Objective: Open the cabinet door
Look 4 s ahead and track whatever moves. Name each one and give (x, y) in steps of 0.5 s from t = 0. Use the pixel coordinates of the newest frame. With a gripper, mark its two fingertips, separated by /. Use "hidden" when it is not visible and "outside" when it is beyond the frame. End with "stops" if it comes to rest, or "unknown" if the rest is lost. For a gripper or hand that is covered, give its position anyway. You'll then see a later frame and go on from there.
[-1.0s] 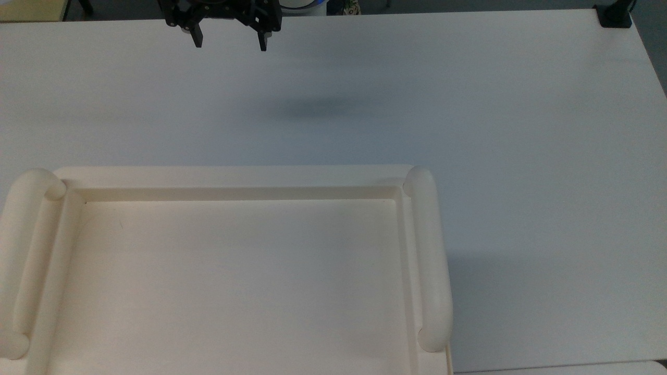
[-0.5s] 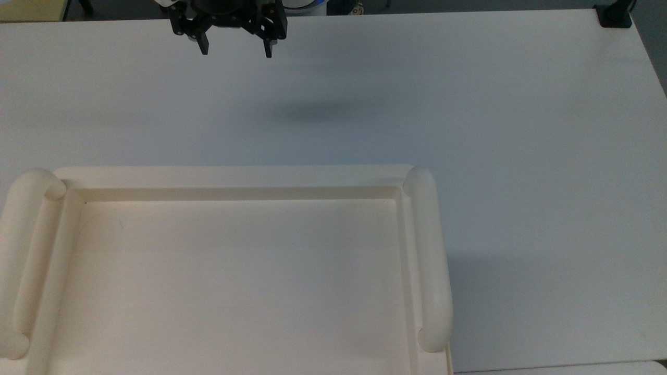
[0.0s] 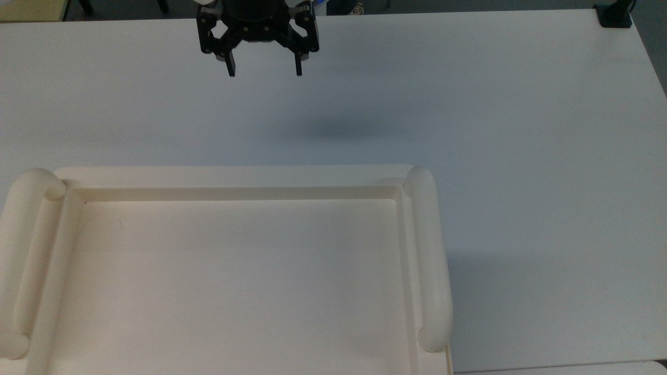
cream cabinet door: hidden hidden hidden hidden hidden (242, 162) (221, 142) (202, 126) (194, 121)
gripper: (238, 76)/(299, 76) (305, 144)/(375, 139) (317, 199)/(386, 197) (338, 208)/(373, 207) (351, 205)/(362, 205) (324, 135)/(335, 134) (232, 32)/(280, 28) outside outside

